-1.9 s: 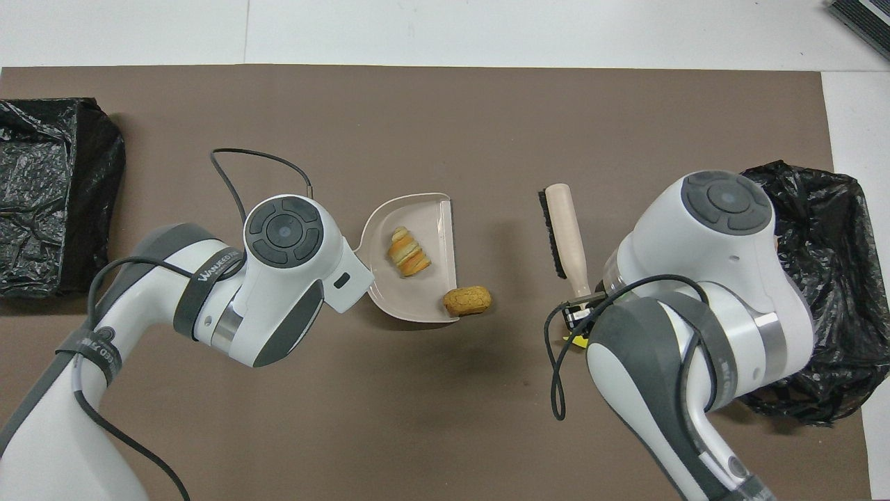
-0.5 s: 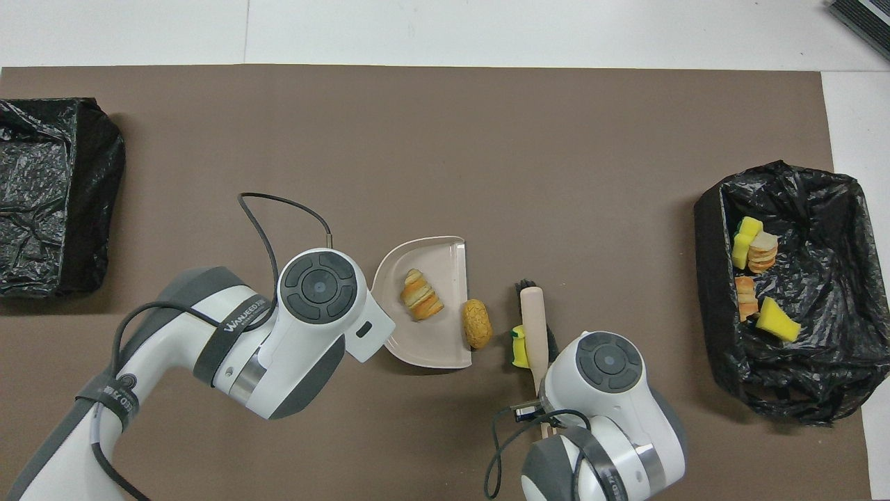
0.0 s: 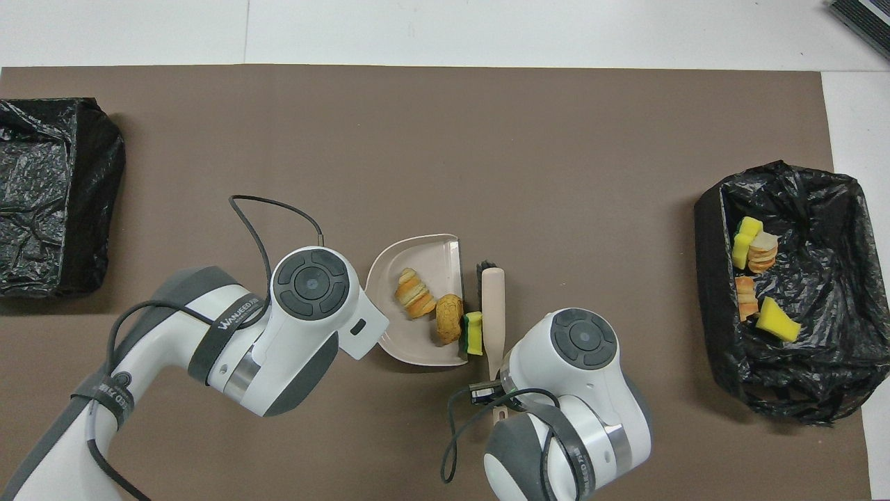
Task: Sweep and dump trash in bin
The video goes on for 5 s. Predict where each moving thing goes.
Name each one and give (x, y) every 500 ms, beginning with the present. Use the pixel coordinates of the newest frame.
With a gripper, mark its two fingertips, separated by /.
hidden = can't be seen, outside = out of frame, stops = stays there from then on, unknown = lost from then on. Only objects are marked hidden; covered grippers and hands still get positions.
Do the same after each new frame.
beige dustpan: (400, 301) (400, 301) (396, 298) (396, 298) (393, 296) (395, 293) (400, 295) (407, 291) (363, 250) (238, 213) (94, 180)
beige hand brush: (494, 341) (514, 336) (531, 344) (467, 344) (439, 331) (513, 298) (625, 281) (674, 300) (658, 315) (565, 349) (451, 389)
striped croissant: (414, 292) (406, 290) (400, 285) (398, 284) (388, 277) (392, 273) (397, 274) (405, 270) (359, 229) (236, 195) (95, 165)
brown bread roll: (448, 317) (442, 315) (437, 310) (425, 308) (400, 306) (409, 305) (414, 307) (421, 302) (376, 264) (253, 234) (111, 208)
yellow and green sponge: (473, 333) (469, 333) (461, 329) (441, 334) (412, 336) (439, 333) (451, 335) (458, 330) (412, 293) (294, 259) (160, 228)
robot's left gripper: (330, 312)/(330, 295) (330, 312)/(329, 295) (325, 310)/(324, 292) (325, 310)/(324, 293) (322, 309)/(321, 292) (324, 305)/(323, 288) (329, 306)/(329, 288) (338, 300)/(338, 283) (291, 264)/(291, 245) (153, 219)/(149, 200) outside
robot's right gripper: (505, 400)/(491, 402) (530, 406)/(515, 410) (565, 401)/(551, 406) (470, 403)/(456, 405) (449, 397)/(435, 400) (530, 370)/(514, 374) (661, 354)/(643, 359) (705, 376)/(688, 379) (695, 382)/(678, 385) (577, 425)/(560, 427) (452, 469)/(436, 470)

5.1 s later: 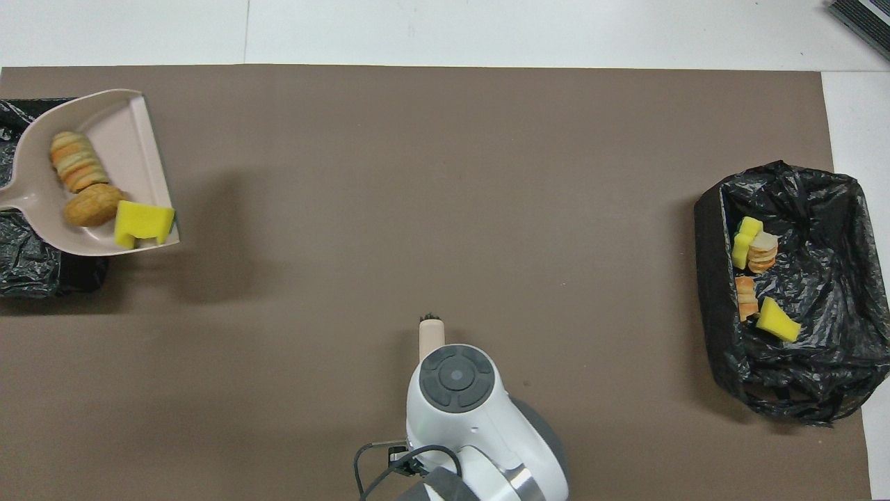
beige dustpan: (75, 175) (16, 174) hidden hidden hidden hidden hidden hidden (122, 177) (269, 181) (370, 189)
striped croissant: (76, 161) hidden hidden hidden hidden (21, 195) (21, 195) (21, 195) hidden hidden (21, 195)
brown bread roll: (93, 205) hidden hidden hidden (3, 258) (1, 261) (1, 262) (1, 262) hidden hidden (1, 262)
yellow and green sponge: (143, 224) (24, 228) (11, 238) (9, 238) (15, 225) (10, 228) (10, 228) (10, 228) hidden hidden (10, 228)
robot's left gripper: outside outside outside outside outside outside outside outside outside (206, 220)/(196, 202) (339, 252)/(323, 243)
robot's right gripper: (444, 471)/(428, 472) (444, 469)/(429, 470) (460, 453)/(445, 455) (461, 452)/(446, 453) (467, 447)/(432, 449) (492, 374)/(436, 377) (569, 278)/(509, 283) (617, 251)/(554, 253) (719, 239)/(649, 240) (802, 241)/(726, 246) (869, 258)/(789, 262)

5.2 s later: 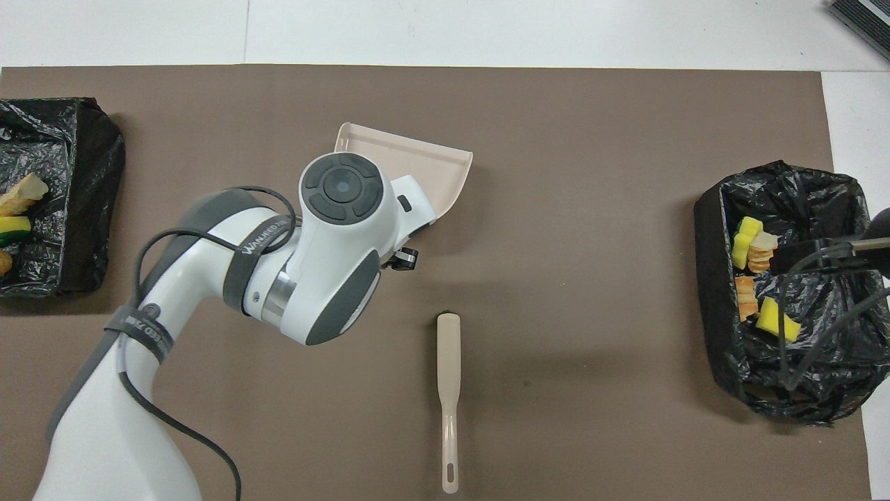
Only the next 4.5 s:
beige dustpan: (395, 195) (412, 215) (429, 235) (437, 246) stops
robot's left gripper: (383, 259)/(365, 255) (420, 276)/(403, 276) (440, 296)/(423, 297) (448, 305)/(431, 306) (444, 283)/(393, 282) (355, 234)/(297, 229) (208, 199)/(139, 183) (101, 199)/(27, 178) (80, 237)/(6, 215) (81, 232)/(7, 211)
robot's right gripper: (854, 262)/(777, 266) (863, 252)/(785, 255) (863, 257)/(784, 261) (863, 280)/(784, 285) (856, 272)/(778, 277) stops

